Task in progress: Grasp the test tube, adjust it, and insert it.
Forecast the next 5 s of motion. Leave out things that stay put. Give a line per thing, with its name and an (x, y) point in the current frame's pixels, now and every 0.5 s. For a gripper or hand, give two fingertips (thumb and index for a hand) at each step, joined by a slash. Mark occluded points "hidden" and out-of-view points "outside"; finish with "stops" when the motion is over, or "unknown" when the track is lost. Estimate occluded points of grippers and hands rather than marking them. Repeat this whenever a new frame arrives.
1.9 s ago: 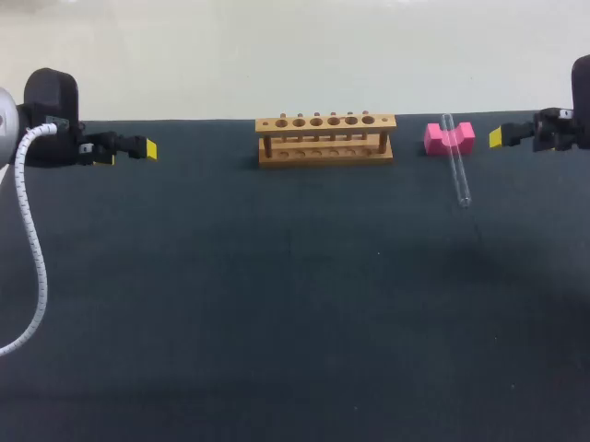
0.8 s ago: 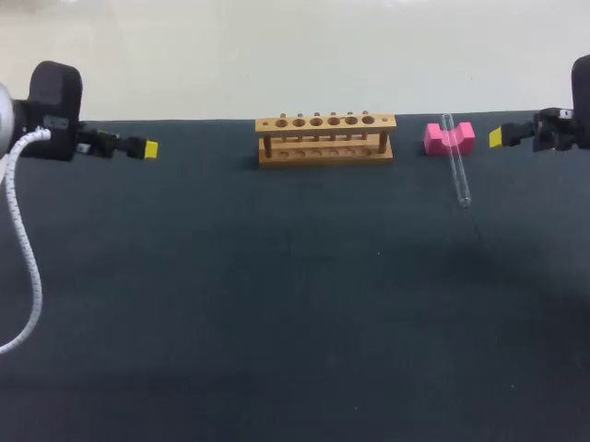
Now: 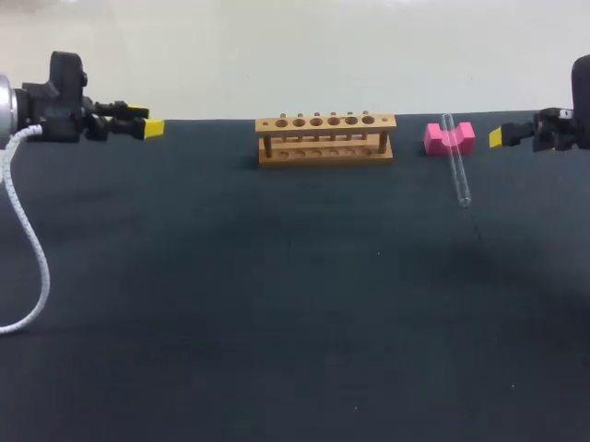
robot's left gripper: (148, 116)/(162, 129) (169, 115)/(181, 134) (188, 118)/(197, 145) (193, 119)/(201, 146) stops
robot's right gripper: (492, 143)/(533, 147) (492, 143)/(533, 147) (492, 143)/(533, 147) (492, 143)/(533, 147) (492, 143)/(533, 147) (475, 134)/(522, 136) (454, 127)/(503, 127) (446, 136)/(494, 139) (438, 143)/(486, 143) stops

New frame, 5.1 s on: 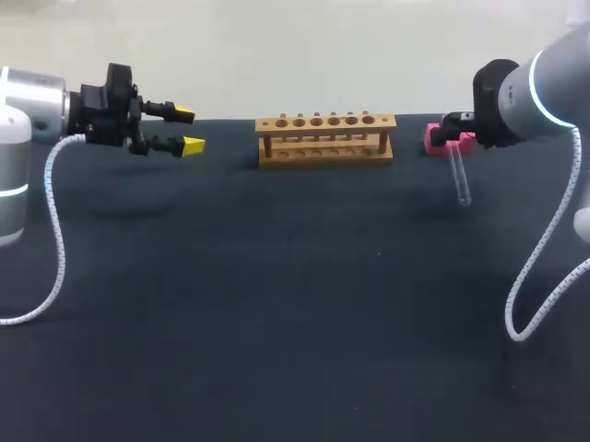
robot's right gripper: (435, 146)/(484, 146) (440, 149)/(490, 146) (441, 144)/(491, 140) (438, 145)/(488, 142) (437, 148)/(486, 145) (437, 151)/(486, 150) (431, 157)/(478, 159) (431, 160)/(477, 162) (432, 165)/(478, 166) (434, 169)/(472, 169) (433, 164)/(475, 164)

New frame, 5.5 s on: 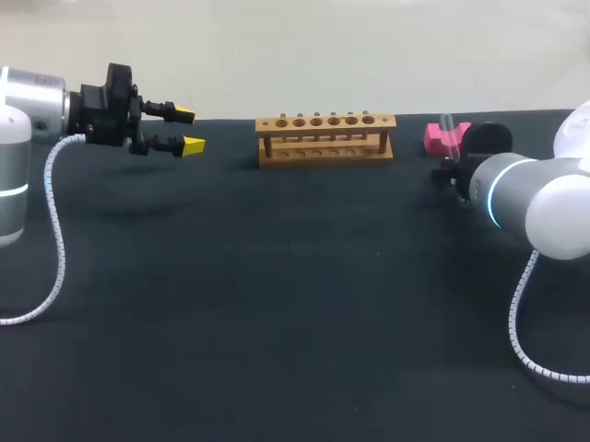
clear glass test tube: (454, 160) (457, 160) (460, 150) (463, 142) (466, 137) (439, 135) (405, 139) (372, 143) (355, 141) stops
robot's right gripper: (448, 165)/(459, 165) (450, 164)/(461, 165) (452, 154)/(463, 155) (448, 141)/(459, 143) (457, 137)/(468, 140) (433, 129)/(444, 131) (395, 132)/(406, 135) (364, 139)/(375, 142) (348, 142)/(359, 144) (343, 146)/(354, 148) (344, 151)/(354, 153)

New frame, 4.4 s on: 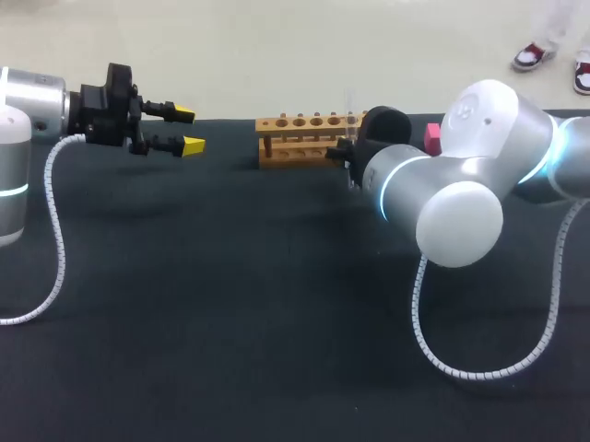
clear glass test tube: (351, 141) (353, 142) (353, 143) (352, 142) (353, 141) (356, 140) (356, 142) (356, 146) (358, 140) (361, 122) (375, 110)
robot's right gripper: (343, 145)/(354, 147) (344, 151)/(354, 153) (343, 152)/(353, 154) (339, 148)/(349, 149) (347, 154)/(357, 155) (350, 151)/(360, 152) (347, 155)/(358, 156) (347, 160)/(358, 162) (348, 155)/(359, 156) (350, 135)/(362, 137) (364, 123)/(375, 126)

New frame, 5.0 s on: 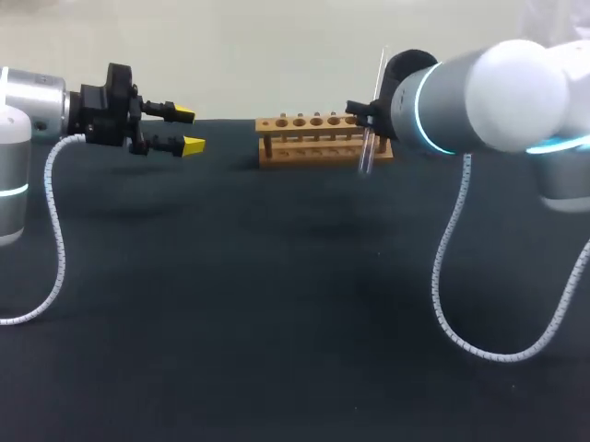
clear glass test tube: (375, 110) (386, 104) (388, 106) (388, 105) (387, 100) (386, 98) (380, 104) (370, 116) (359, 129) (355, 127) (354, 133)
human hand: outside outside outside outside outside (414, 42)/(387, 38) (442, 20)/(385, 15) outside outside outside outside
robot's right gripper: (364, 123)/(375, 126) (374, 117)/(386, 120) (376, 117)/(388, 120) (375, 117)/(387, 120) (375, 117)/(387, 120) (375, 118)/(387, 120) (370, 119)/(382, 121) (360, 133)/(371, 134) (348, 144)/(360, 144) (346, 146)/(357, 146) (344, 152)/(355, 152)

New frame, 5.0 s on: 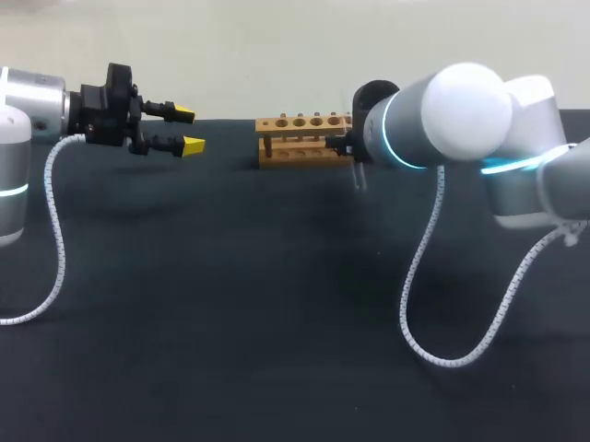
clear glass test tube: (354, 133) (353, 145) (352, 149) (352, 147) (360, 132) (372, 119) (381, 115) (382, 115) (382, 104) (376, 90) (369, 78)
robot's right gripper: (344, 152)/(355, 152) (344, 157)/(355, 158) (343, 162)/(353, 162) (342, 160)/(353, 161) (347, 152)/(358, 154) (361, 126)/(373, 128) (366, 126)/(378, 129) (368, 127)/(380, 130) (371, 118)/(383, 120) (362, 99)/(375, 101) (354, 77)/(366, 78)

